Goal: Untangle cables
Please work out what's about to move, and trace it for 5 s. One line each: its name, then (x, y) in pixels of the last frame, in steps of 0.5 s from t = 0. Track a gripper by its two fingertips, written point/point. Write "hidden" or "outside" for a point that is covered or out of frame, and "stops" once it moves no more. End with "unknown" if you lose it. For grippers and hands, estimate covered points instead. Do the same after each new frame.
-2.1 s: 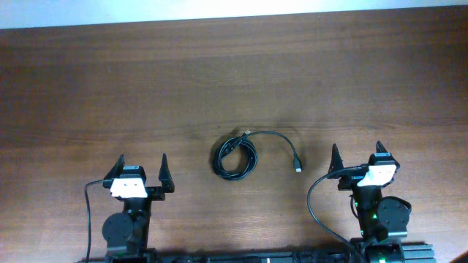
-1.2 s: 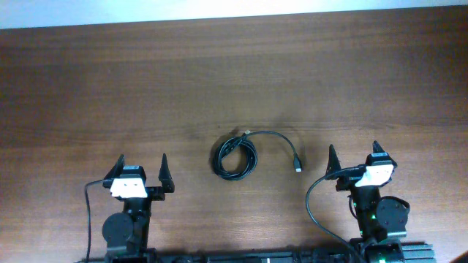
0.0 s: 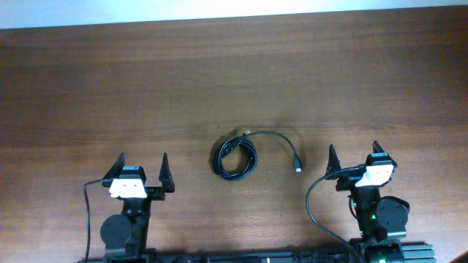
tangled black cable bundle: (241, 155) (241, 155) (241, 155) (241, 155) (239, 159) (235, 168) (233, 174) (233, 174) (233, 174) (234, 167) (237, 158)
robot's left gripper: (123, 155)/(163, 155) (119, 145)/(161, 146) (188, 139)/(221, 154) (207, 169)/(228, 163) (213, 166)/(215, 166) (208, 153)/(210, 154) (200, 143)/(220, 157) (193, 141)/(228, 142) (197, 160)/(227, 150) (213, 180)/(219, 176) (215, 148)/(217, 148)

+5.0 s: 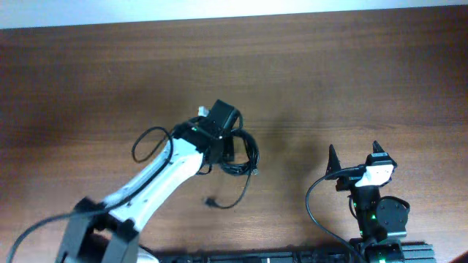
tangled black cable bundle: (237, 159) (234, 157) (234, 157) (232, 158) (238, 137) (236, 134) (242, 131) (260, 140) (255, 145) (251, 151) (249, 165)
robot's left gripper: (215, 151)/(217, 151) (212, 144)/(214, 144) (212, 144)/(214, 144) (212, 144)/(214, 144) (214, 134)/(216, 133) (212, 132)/(213, 131) (221, 130)/(223, 130) (250, 142)/(252, 142) (220, 136)/(221, 136) (233, 146)/(233, 146) (231, 119)/(244, 135)
robot's right gripper: (332, 146)/(370, 143) (327, 147)/(364, 142) (303, 163)/(314, 162) (291, 159)/(310, 167) (264, 165)/(276, 162) (244, 154)/(245, 154) (247, 133)/(247, 133) (257, 131)/(267, 136) (249, 146)/(272, 137) (260, 152)/(262, 150) (261, 166)/(261, 166)

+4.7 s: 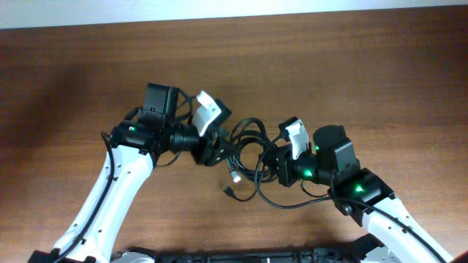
tangled black cable bundle: (251, 154) (249, 172) (243, 162) (255, 149) (262, 140) (266, 136) (275, 133) (276, 137) (261, 152) (244, 162) (246, 161)
robot's left gripper: (228, 134)/(240, 150) (243, 131)/(251, 140) (219, 124)/(219, 124) (212, 131)/(212, 131) (195, 128)/(195, 128) (175, 130)/(196, 115) (196, 118)/(228, 109) (240, 124)/(270, 120) (210, 96)/(239, 117) (210, 114)/(226, 140) (241, 141)/(243, 146)
robot's right gripper: (262, 156)/(263, 156) (258, 171)/(258, 171) (260, 172)/(260, 172) (288, 155)/(289, 155) (287, 142)/(287, 142) (290, 142)/(291, 142) (290, 143)/(290, 143) (290, 144)/(290, 144) (266, 169)/(266, 169) (259, 171)/(259, 171) (259, 172)/(259, 171)

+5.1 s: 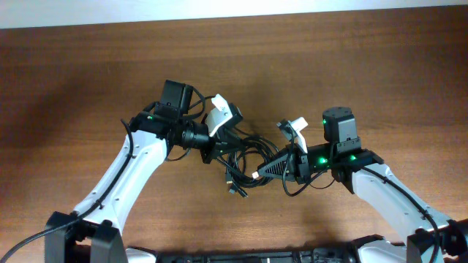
tangled black cable bundle: (246, 160) (241, 145) (235, 134) (232, 131) (230, 130) (220, 127) (227, 128) (216, 132) (208, 131) (210, 132) (238, 138)
robot's left gripper: (243, 145)/(243, 145) (239, 136)/(239, 136) (219, 119)/(219, 119) (220, 119)/(220, 119) (217, 118)/(218, 118) (201, 117)/(201, 117) (216, 113)/(216, 113) (212, 130)/(212, 129) (197, 125)/(197, 125) (193, 119)/(193, 119) (226, 125)/(230, 125)
robot's right gripper: (259, 171)/(259, 171) (265, 169)/(263, 160) (296, 142)/(292, 145) (300, 177)/(302, 161) (296, 153)/(303, 153) (275, 158)/(282, 157) (273, 153)/(276, 153) (230, 149)/(251, 142) (247, 164)/(247, 164) (235, 155)/(256, 150) (247, 144)/(247, 144)

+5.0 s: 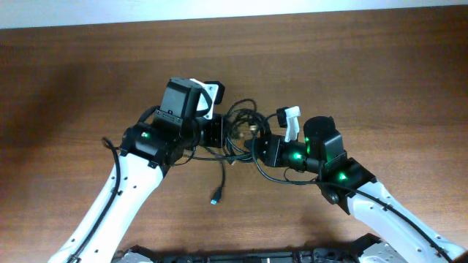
tangled black cable bundle: (238, 138) (240, 142) (238, 135) (230, 154) (233, 148) (234, 150) (234, 150) (221, 128) (226, 127) (233, 128) (235, 127)
robot's left gripper: (226, 125)/(230, 125) (197, 123)/(213, 123) (205, 130)/(224, 128) (183, 92)/(194, 88) (216, 115)/(237, 115) (216, 113)/(231, 122) (229, 130)/(238, 138) (206, 105)/(206, 105) (213, 120)/(213, 120) (221, 123)/(221, 123) (216, 121)/(216, 121)
robot's right gripper: (247, 144)/(247, 144) (247, 144)/(247, 144) (241, 135)/(242, 135) (239, 155)/(239, 155) (240, 150)/(241, 150) (240, 150)/(240, 150) (239, 151)/(239, 151) (246, 160)/(255, 162) (238, 142)/(252, 140) (223, 138)/(235, 135) (219, 144)/(219, 144)

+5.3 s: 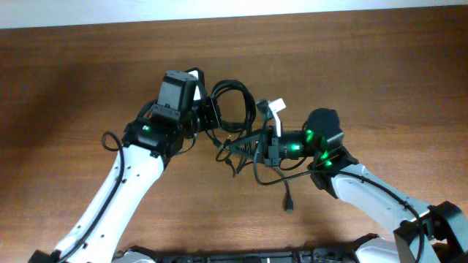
tangled black cable bundle: (235, 126) (243, 123) (250, 120) (256, 130) (260, 131) (263, 129) (256, 122) (244, 118) (244, 126) (250, 138) (262, 145)
robot's left gripper: (217, 108)/(217, 108) (231, 112)/(231, 112) (245, 123)/(245, 123) (247, 133)/(247, 133) (241, 126)/(241, 126) (246, 124)/(246, 124) (251, 119)/(251, 119) (219, 103)/(219, 103) (239, 110)/(239, 110) (241, 121)/(241, 121) (255, 128)/(257, 129)
robot's right gripper: (230, 147)/(230, 147) (244, 135)/(244, 135) (253, 114)/(253, 114) (273, 108)/(282, 114) (296, 112)/(301, 115) (287, 117)/(306, 121) (284, 119)/(302, 123) (294, 127)/(312, 137) (287, 130)/(299, 138) stops

